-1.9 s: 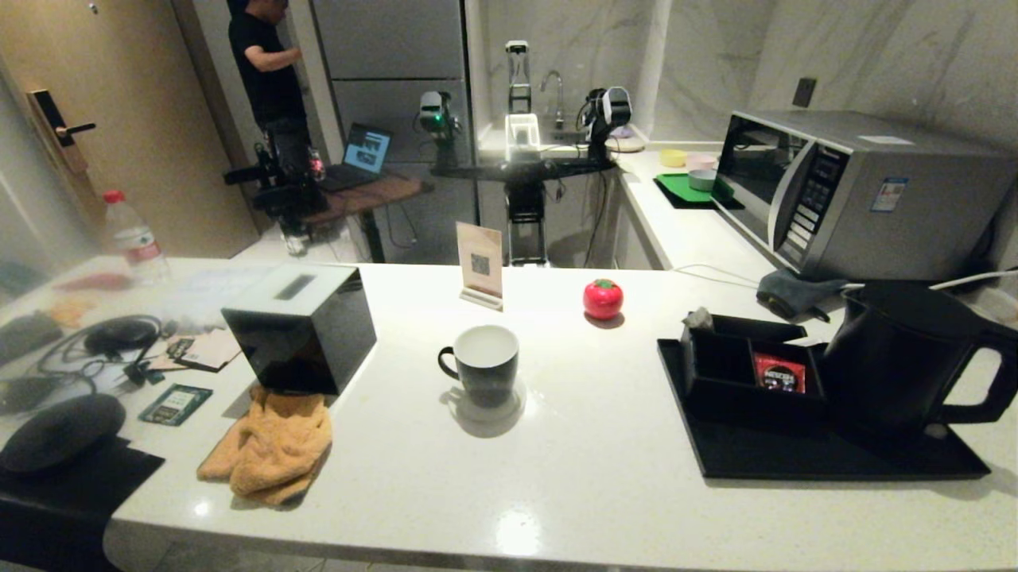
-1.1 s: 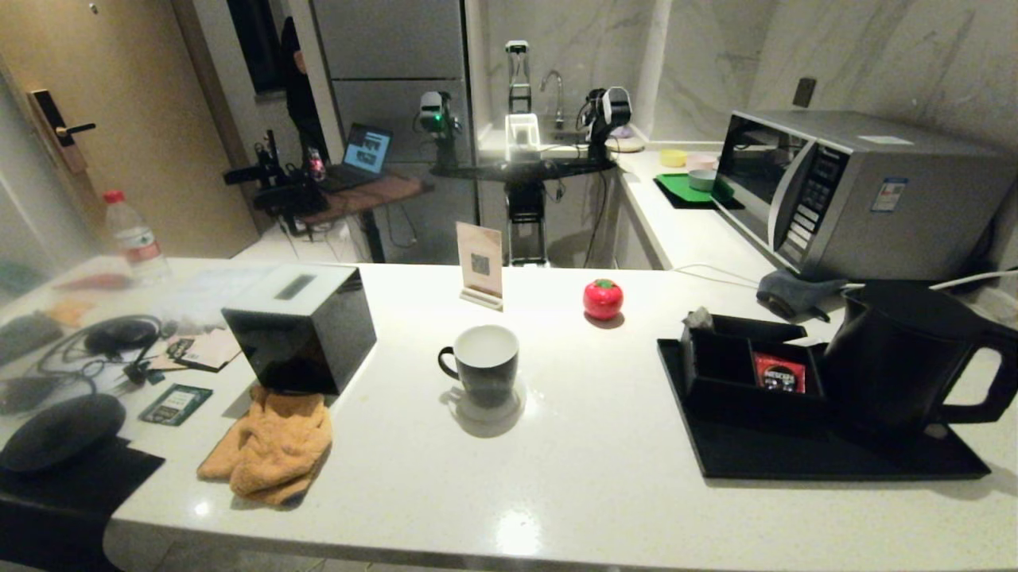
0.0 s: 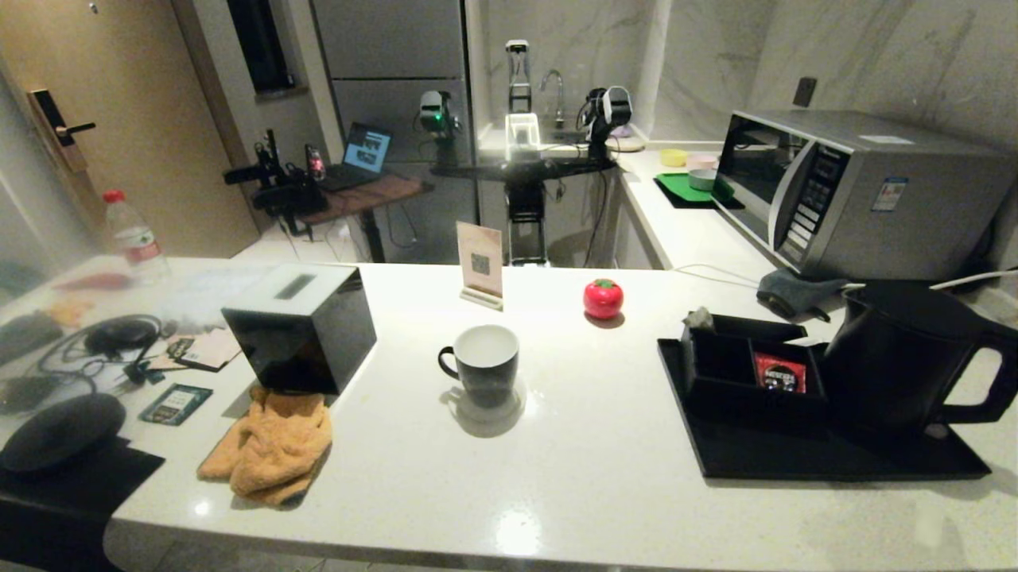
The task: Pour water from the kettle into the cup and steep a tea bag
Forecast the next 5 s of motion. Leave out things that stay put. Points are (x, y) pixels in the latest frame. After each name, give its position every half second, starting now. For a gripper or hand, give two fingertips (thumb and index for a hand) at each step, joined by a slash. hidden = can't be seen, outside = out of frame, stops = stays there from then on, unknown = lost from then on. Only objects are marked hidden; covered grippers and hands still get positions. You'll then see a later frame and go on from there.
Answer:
robot's right gripper: outside outside outside outside outside (1010, 409)/outside (969, 396)/outside (963, 390)/outside (963, 371)/outside (965, 362)/outside (961, 352)/outside

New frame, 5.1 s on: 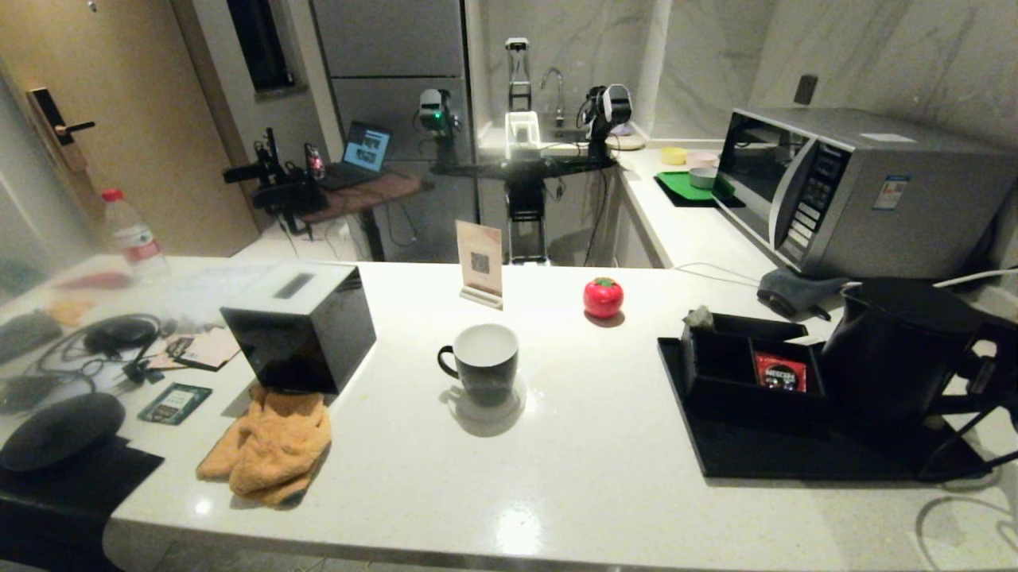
robot's right gripper: (960, 351)/outside (960, 353)/outside (962, 347)/outside (962, 346)/outside (957, 350)/outside (957, 344)/outside (960, 334)/outside (963, 330)/outside (978, 334)/outside (1000, 340)/outside (1004, 335)/outside

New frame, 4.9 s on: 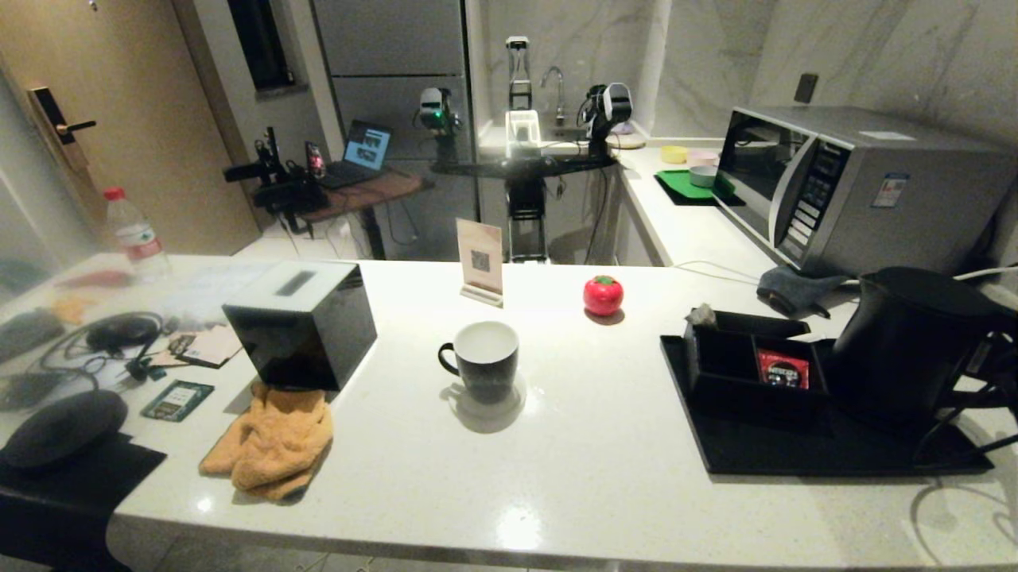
black electric kettle: (916, 348) (922, 338) (919, 329) (901, 321) (884, 313) (857, 312) (824, 320) (809, 328) stops
robot's right gripper: (1002, 337)/outside (1016, 321)/outside outside outside (1009, 281)/outside (943, 274)/(970, 278) (912, 273)/(939, 276) (890, 277)/(916, 280) (895, 278)/(920, 281) (898, 281)/(923, 284) (906, 284)/(932, 288)

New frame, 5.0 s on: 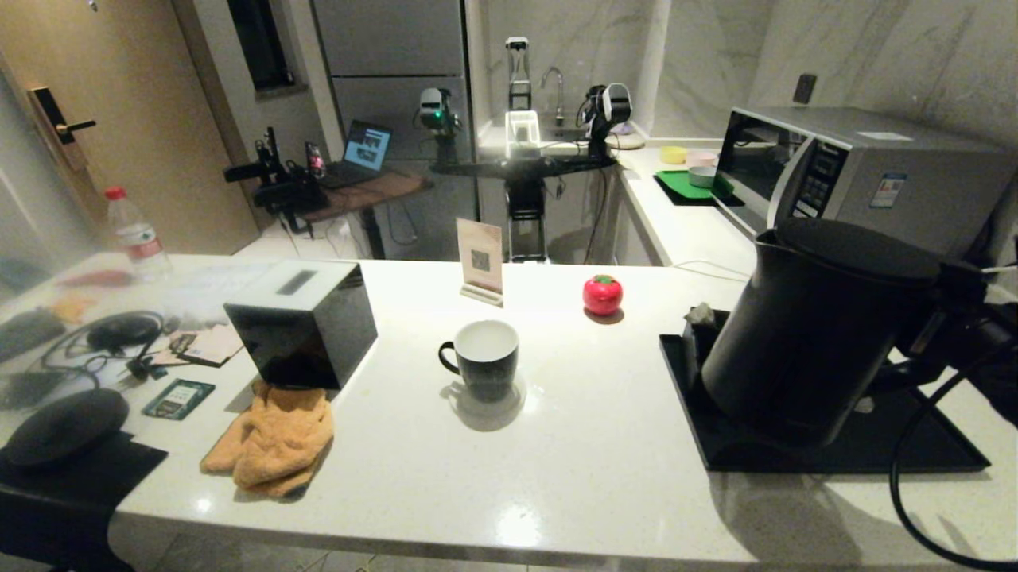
black electric kettle: (816, 332) (825, 337) (831, 338) (828, 338) (823, 337) (820, 327) (804, 312) (781, 303) (757, 299) (734, 303) (723, 305)
yellow corn cob: hidden hidden hidden hidden hidden hidden hidden (312, 83) (270, 89) (236, 95) (202, 108)
human hand on the left: outside outside outside outside outside outside outside (305, 79)/(302, 87) (270, 85)/(268, 95) (237, 92)/(235, 102) (204, 105)/(200, 116)
human hand on the right: outside outside outside outside outside outside outside (316, 84)/(313, 92) (276, 89)/(273, 97) (244, 94)/(240, 103) (231, 112)/(229, 122)
robot's right gripper: (906, 284)/(932, 288) (909, 290)/(935, 294) (907, 292)/(933, 296) (907, 291)/(933, 295) (906, 290)/(933, 295) (903, 283)/(929, 287) (885, 264)/(910, 268) (858, 249)/(883, 250) (825, 240)/(848, 238) (783, 236)/(804, 231) (775, 238)/(796, 232)

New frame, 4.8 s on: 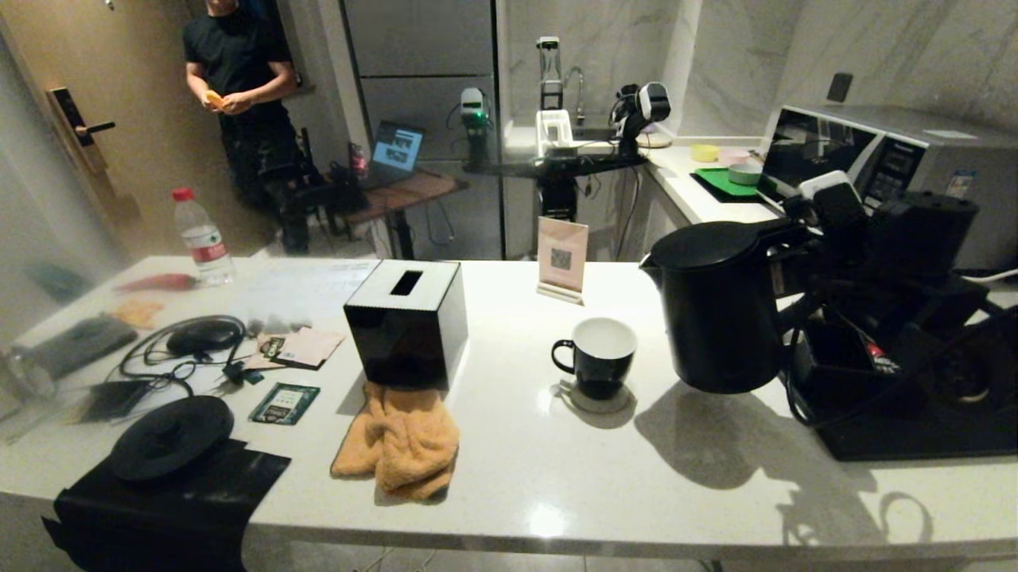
yellow corn cob: (213, 98) (185, 123) (161, 158) (158, 212) (195, 230) (230, 249) (249, 288) (258, 302) stops
human hand on the left: (215, 95)/(212, 106) (187, 118)/(183, 131) (164, 150)/(157, 164) (160, 199)/(147, 213) (186, 219)/(176, 235) (211, 238)/(201, 257) (201, 251)/(194, 274) (138, 115)/(139, 116) (80, 49)/(71, 37) (150, 98)/(146, 91) (231, 173)/(241, 174)
human hand on the right: (223, 98)/(218, 108) (243, 132)/(245, 143) (258, 158)/(265, 169) (261, 161)/(267, 172) outside outside (235, 235)/(250, 240) stops
robot's right gripper: (776, 237)/(797, 231) (773, 237)/(794, 229) (758, 230)/(777, 220) (748, 231)/(766, 220) (745, 231)/(761, 218) (737, 232)/(753, 219) (731, 230)/(745, 216) (726, 230)/(740, 216) (719, 230)/(731, 216) stops

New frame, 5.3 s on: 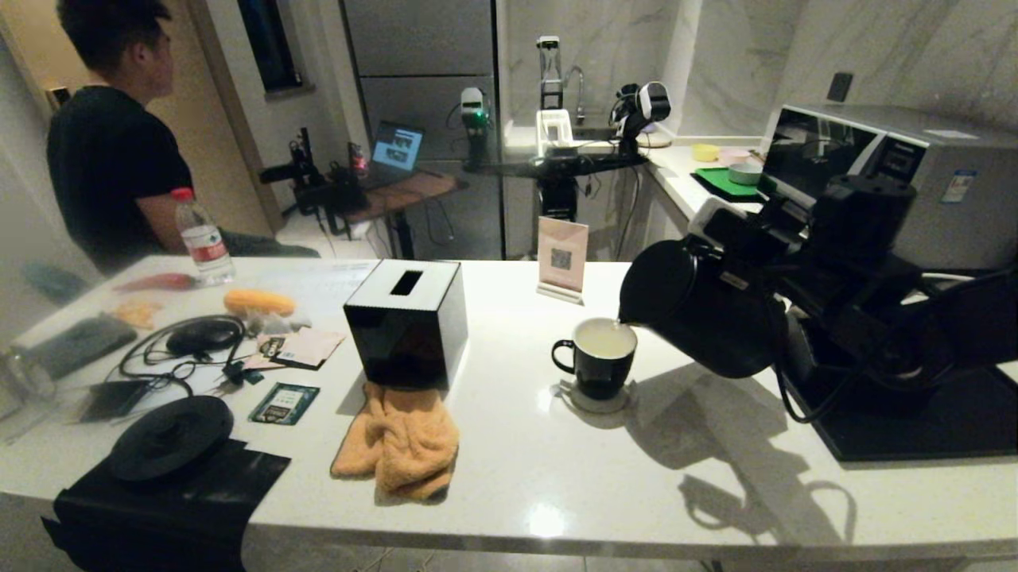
black electric kettle: (706, 305) (703, 305) (703, 308) (703, 311) (731, 302) (768, 294) (808, 289) (821, 280) (878, 257) (944, 249) (983, 251)
human hand on the left: (223, 227)/(237, 235) (264, 257)/(273, 266) (253, 253)/(264, 262) (237, 247)/(252, 256) (290, 244)/(304, 253) (319, 247)/(333, 256) (321, 254)/(337, 261) (316, 253)/(332, 259) (270, 240)/(283, 250) stops
human hand on the right: outside outside outside (242, 221)/(258, 226) (267, 225)/(284, 231) (275, 225)/(293, 231) (267, 222)/(285, 226) (264, 227)/(281, 231) (249, 228)/(265, 234) stops
robot's right gripper: (718, 220)/(730, 206) (716, 219)/(728, 204) (718, 229)/(731, 214) (736, 231)/(752, 219) (774, 222)/(793, 211) (823, 216)/(843, 206) (865, 215)/(887, 206) (884, 205)/(907, 198) (959, 202)/(987, 199) outside outside

